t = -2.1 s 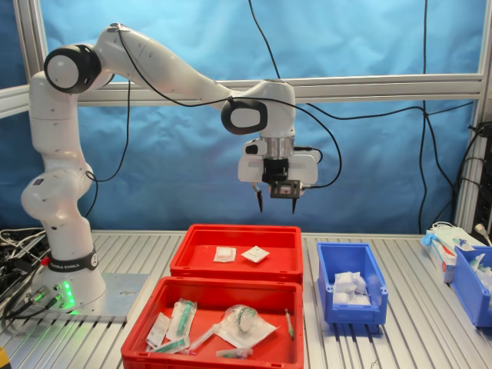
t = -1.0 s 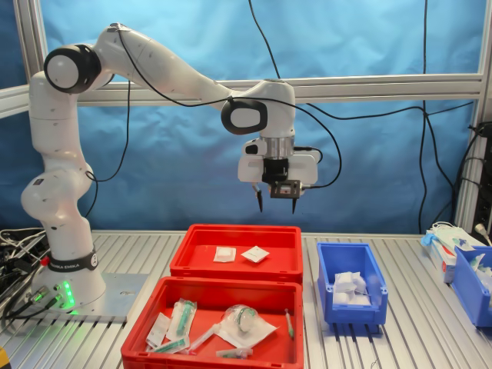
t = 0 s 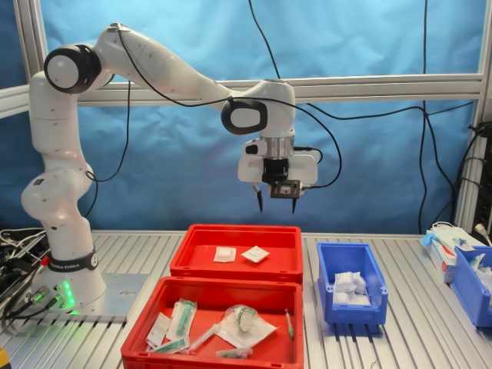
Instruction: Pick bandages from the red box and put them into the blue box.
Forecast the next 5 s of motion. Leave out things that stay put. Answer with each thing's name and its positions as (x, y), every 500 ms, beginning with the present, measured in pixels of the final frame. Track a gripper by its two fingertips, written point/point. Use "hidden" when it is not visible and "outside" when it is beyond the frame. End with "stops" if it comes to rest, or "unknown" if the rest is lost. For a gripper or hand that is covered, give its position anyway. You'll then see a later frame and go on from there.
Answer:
gripper: (262, 207)/(293, 209) (262, 207)/(293, 209) (262, 207)/(293, 209) (262, 207)/(293, 209) (262, 207)/(293, 209) (262, 207)/(293, 209) (255, 213)/(285, 215) (238, 232)/(266, 233) (225, 243)/(251, 243) (222, 249)/(247, 248) (215, 252)/(239, 252)

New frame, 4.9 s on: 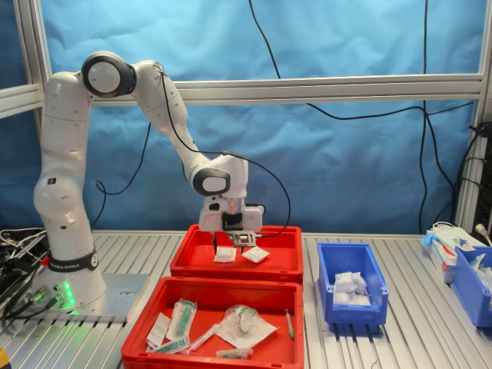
white bandage packet: (224, 254) (224, 254) (225, 254) (225, 254) (225, 254) (226, 254) (228, 254) (229, 254) (233, 250) (242, 240) (265, 225)
gripper: (216, 252)/(240, 252) (213, 251)/(237, 252) (215, 256)/(239, 256) (216, 256)/(239, 256) (216, 254)/(240, 253) (217, 253)/(240, 253) (221, 253)/(237, 253) (227, 252)/(232, 252) (229, 251)/(231, 251) (239, 239)/(242, 239) (262, 223)/(264, 223)

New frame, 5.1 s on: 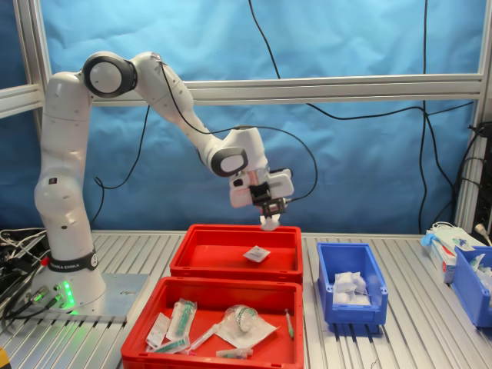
white bandage packet: (270, 222) (294, 206) (315, 196) (344, 202) (360, 223) (362, 229) (363, 231) (363, 231) (345, 284) stops
gripper: (267, 220)/(269, 220) (291, 205)/(294, 204) (312, 193)/(314, 193) (338, 198)/(341, 197) (353, 219)/(356, 218) (356, 226)/(358, 225) (356, 226)/(359, 225) (356, 226)/(359, 225) (353, 227)/(362, 224) (348, 228)/(368, 223) (343, 227)/(372, 219)

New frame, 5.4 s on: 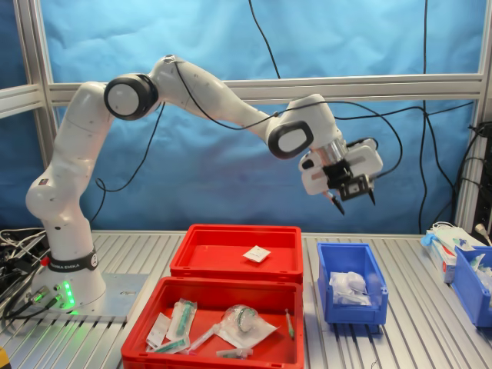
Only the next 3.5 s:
gripper: (341, 210)/(369, 200) (320, 191)/(347, 180) (289, 212)/(317, 203) (252, 238)/(283, 236) (245, 229)/(276, 229) (245, 225)/(275, 226) stops

